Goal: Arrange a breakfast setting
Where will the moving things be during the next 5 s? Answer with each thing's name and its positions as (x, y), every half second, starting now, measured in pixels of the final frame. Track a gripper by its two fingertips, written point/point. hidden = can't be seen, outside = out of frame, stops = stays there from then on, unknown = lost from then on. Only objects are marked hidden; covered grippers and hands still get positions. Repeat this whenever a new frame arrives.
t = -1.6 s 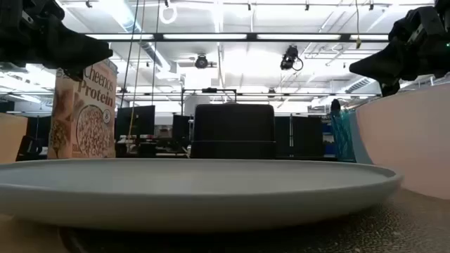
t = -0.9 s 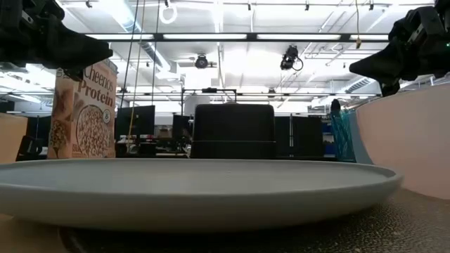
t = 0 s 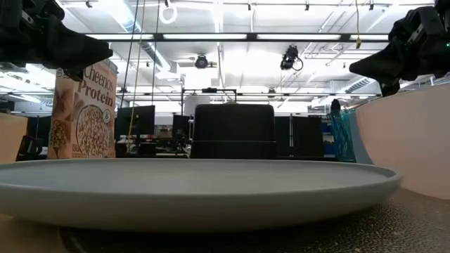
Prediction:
robot's left gripper: (112, 54)/(109, 48) (112, 41)/(109, 35) (111, 27)/(108, 20) (111, 25)/(107, 17) outside outside (79, 29)/(79, 24) (97, 11)/(99, 4) outside (66, 50)/(72, 46) (49, 86)/(57, 85)
robot's right gripper: (348, 71)/(348, 72) (348, 71)/(348, 72) (348, 71)/(348, 72) (347, 51)/(347, 52) (353, 20)/(353, 22) (358, 10)/(358, 11) outside/(365, 1) outside outside outside outside

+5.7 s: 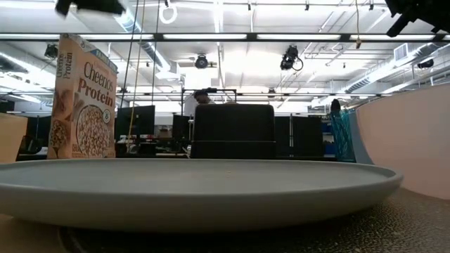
robot's left gripper: (123, 9)/(126, 5) outside outside outside outside (76, 6)/(95, 5) (79, 6)/(101, 2) (65, 25)/(88, 22) (72, 39)/(92, 35) (71, 19)/(92, 17) (70, 18)/(92, 14)
robot's right gripper: outside outside outside outside outside outside outside outside outside/(362, 1) stops

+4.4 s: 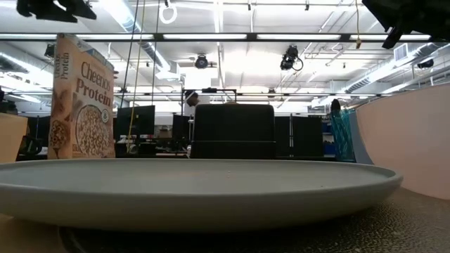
robot's left gripper: (76, 20)/(95, 17) (69, 18)/(90, 15) (70, 19)/(91, 19) (63, 31)/(86, 32) (62, 40)/(85, 40) (65, 27)/(88, 28) (61, 7)/(85, 3) (75, 6)/outside (59, 12)/(85, 15) (60, 30)/(83, 25) (62, 39)/(83, 34)

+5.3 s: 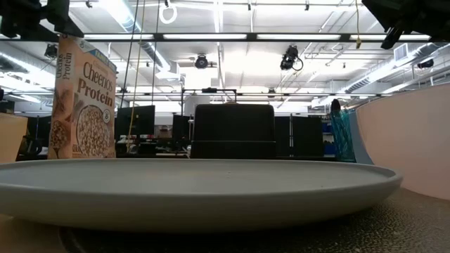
Cheerios Protein cereal box: (83, 104) (84, 104) (82, 104) (83, 104) (84, 104) (86, 104) (87, 104) (91, 104) (97, 105) (118, 87) (143, 65)
robot's left gripper: (64, 41)/(84, 35) (66, 42)/(85, 36) (56, 42)/(79, 38) (66, 48)/(90, 41) (73, 60)/(99, 59) (68, 90)/(95, 89) (71, 116)/(96, 116) (78, 128)/(103, 125) (82, 129)/(97, 129) (97, 120)/(104, 120) (119, 81)/(124, 79)
robot's right gripper: outside/(361, 1) outside/(362, 1) outside outside outside outside outside outside (347, 5)/(347, 5) (332, 29)/(332, 30) (327, 33)/(327, 34)

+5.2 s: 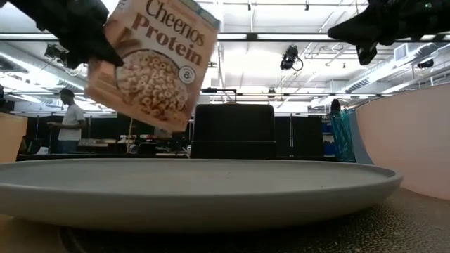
Cheerios Protein cereal box: (153, 56) (179, 34) (208, 29) (237, 27) (253, 29) (250, 33) (250, 32) (256, 29) (270, 27) (279, 32) (281, 37)
robot's left gripper: (120, 70)/(122, 65) (127, 40)/(125, 33) (151, 17)/(146, 10) (168, 20)/(162, 12) (178, 24)/(173, 17) (178, 24)/(174, 17) (178, 23)/(174, 17) (184, 22)/(180, 15) (198, 18)/(194, 10) (201, 21)/(196, 12) (202, 22)/(193, 5)
robot's right gripper: (327, 36)/(326, 38) (339, 20)/(336, 26) outside outside outside outside outside outside outside outside outside

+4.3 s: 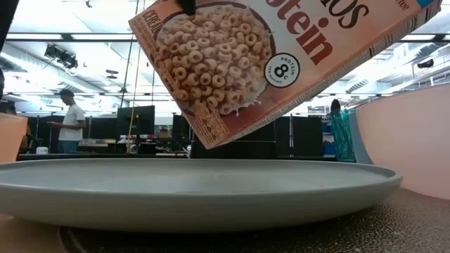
Cheerios Protein cereal box: (278, 30) (280, 35) (282, 40) (284, 45) (284, 45) (285, 45) (286, 42) (287, 39) (279, 27) (288, 25) (289, 22)
robot's left gripper: (197, 23)/(192, 15) (202, 31)/(194, 15) (202, 24)/(191, 8) (159, 11)/outside (130, 81)/(115, 72) (151, 86)/(131, 70) (166, 83)/(153, 74) (168, 69)/(155, 62) (155, 16)/outside (159, 11)/outside (159, 10)/outside

